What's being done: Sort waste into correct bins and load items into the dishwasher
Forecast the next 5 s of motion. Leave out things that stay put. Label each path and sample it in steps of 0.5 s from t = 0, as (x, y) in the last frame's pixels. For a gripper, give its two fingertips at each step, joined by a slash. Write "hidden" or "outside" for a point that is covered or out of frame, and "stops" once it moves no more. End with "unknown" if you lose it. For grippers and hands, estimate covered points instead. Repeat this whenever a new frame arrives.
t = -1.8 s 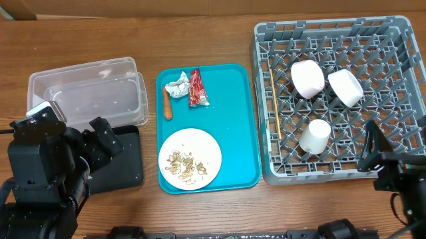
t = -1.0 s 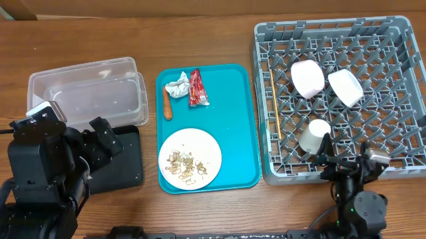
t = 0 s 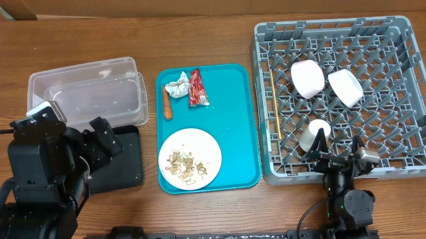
red wrapper: (198, 89) (198, 89) (197, 89) (197, 90) (196, 90) (193, 90) (193, 90) (182, 89) (155, 87) (128, 86) (119, 90)
robot's left gripper: (66, 147)/(106, 122) (83, 123)/(119, 100) (160, 97)/(190, 88) (162, 87)/(191, 83) (172, 89)/(184, 87) (172, 81)/(172, 81) (108, 79)/(121, 74) (155, 71)/(188, 65) (195, 97)/(198, 97) (156, 75)/(156, 75) (106, 91)/(126, 79)

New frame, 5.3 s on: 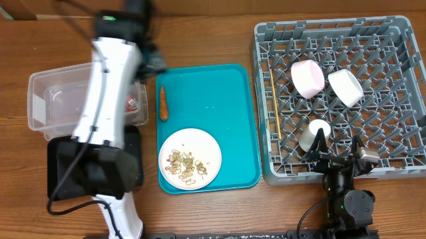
small carrot: (163, 104) (163, 104) (163, 104) hidden hidden hidden hidden hidden (114, 175) (111, 171) (111, 170)
robot's left gripper: (138, 80)/(159, 73) (169, 110)/(183, 107) (160, 113)/(175, 111) (165, 115)/(173, 114) (167, 101)/(175, 100) (143, 100)/(151, 98) (101, 156)/(108, 151) (112, 178)/(117, 171) (113, 149)/(132, 128) (189, 141)/(210, 144) (209, 160)/(222, 165)

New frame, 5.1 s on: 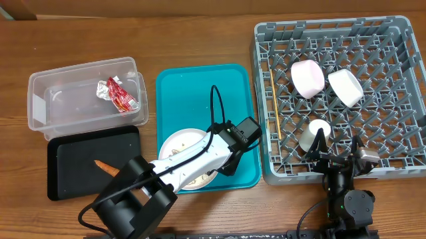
white plate: (190, 159) (192, 149) (193, 134) (166, 130) (118, 135) (104, 145) (112, 140) (110, 142) (109, 143) (124, 110) (228, 48)
peanut shells and rice: (186, 166) (186, 158) (185, 141) (157, 139) (121, 148) (109, 165) (113, 171) (114, 172) (114, 173) (114, 169) (114, 169)
robot's left gripper: (209, 160)/(221, 165) (217, 163)/(217, 163) (215, 153)/(215, 153) (199, 137)/(200, 137) (146, 126)/(146, 126) (131, 127)/(131, 127) (128, 124)/(128, 124) (115, 138)/(115, 138) (110, 142)/(110, 142) (134, 113)/(134, 113) (237, 65)/(237, 65)

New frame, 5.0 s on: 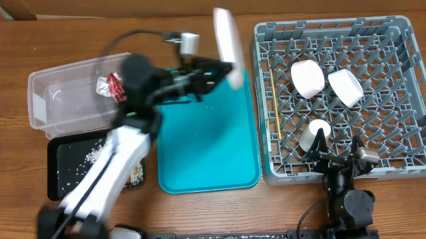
white plate: (228, 48) (245, 62) (262, 76) (279, 90) stops
robot's left gripper: (237, 65)/(237, 65) (265, 79)/(267, 79) (250, 86)/(262, 81) (171, 101)/(198, 90) (80, 142)/(127, 132) (79, 129)/(126, 119) (82, 125)/(129, 116) (99, 119)/(146, 127) (125, 141)/(164, 150) (135, 142)/(170, 150) (135, 142)/(170, 150)

